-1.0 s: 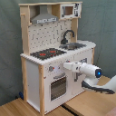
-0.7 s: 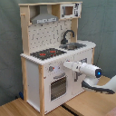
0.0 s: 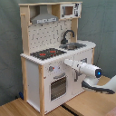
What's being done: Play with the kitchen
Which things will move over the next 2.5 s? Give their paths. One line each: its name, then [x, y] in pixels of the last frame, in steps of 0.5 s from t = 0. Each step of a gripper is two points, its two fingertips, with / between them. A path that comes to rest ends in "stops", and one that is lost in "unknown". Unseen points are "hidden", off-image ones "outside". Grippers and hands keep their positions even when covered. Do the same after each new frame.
gripper: [67, 63]/[67, 63] [67, 63]/[67, 63] [67, 63]/[67, 63] [67, 63]/[67, 63] [67, 63]/[67, 63] [65, 61]/[68, 68]

